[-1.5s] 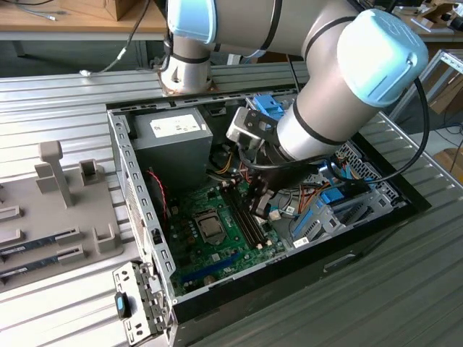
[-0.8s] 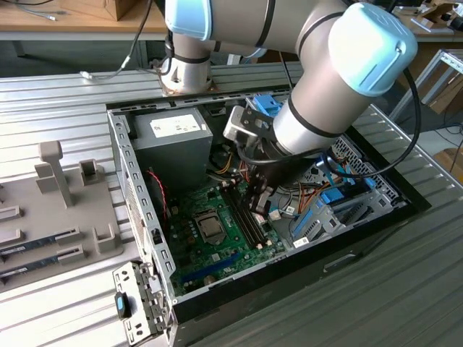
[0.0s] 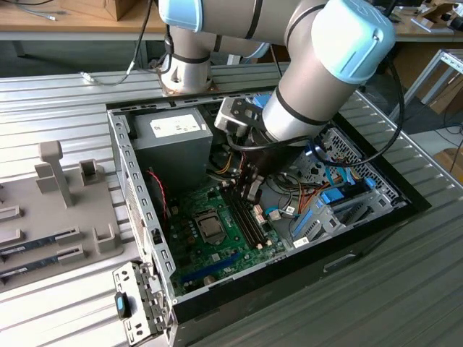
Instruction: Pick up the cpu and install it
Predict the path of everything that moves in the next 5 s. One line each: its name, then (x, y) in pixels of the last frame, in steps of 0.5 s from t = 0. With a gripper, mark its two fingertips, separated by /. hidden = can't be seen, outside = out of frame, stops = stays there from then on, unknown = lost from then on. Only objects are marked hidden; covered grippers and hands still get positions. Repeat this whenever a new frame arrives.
gripper: (235, 195)/(235, 196) (228, 197)/(228, 197) (224, 197)/(224, 198) (218, 200)/(218, 201) (220, 201)/(219, 201) (221, 201)/(221, 201) (222, 201)/(222, 201) (223, 203)/(223, 204) (223, 208)/(223, 208) (223, 212)/(223, 212) (223, 215)/(223, 215)

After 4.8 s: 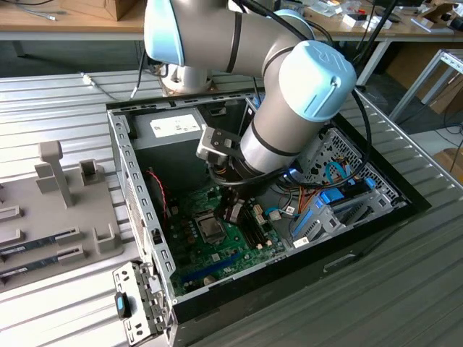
gripper: (223, 214)/(223, 214) (223, 216)/(223, 216) (222, 219)/(222, 220) (224, 224)/(224, 224) (226, 227)/(226, 227) (228, 227)/(227, 227) (230, 228)/(230, 228) (230, 230)/(230, 230) (231, 230)/(231, 231) (233, 230)/(233, 230) (229, 229)/(229, 229)

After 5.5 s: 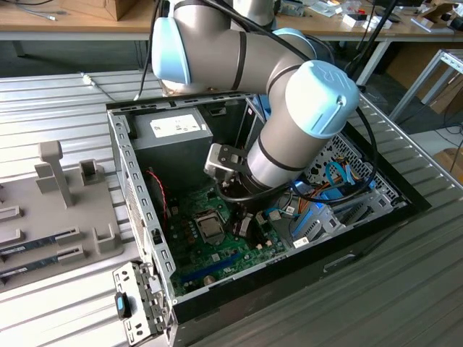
gripper: (229, 227)/(229, 227) (230, 227)/(229, 228) (229, 229)/(229, 229) (229, 229)/(229, 230) (228, 230)/(228, 230) (228, 230)/(228, 230) (228, 227)/(228, 227) (227, 225)/(227, 225) (228, 221)/(228, 222) (230, 217)/(230, 218) (230, 217)/(230, 217)

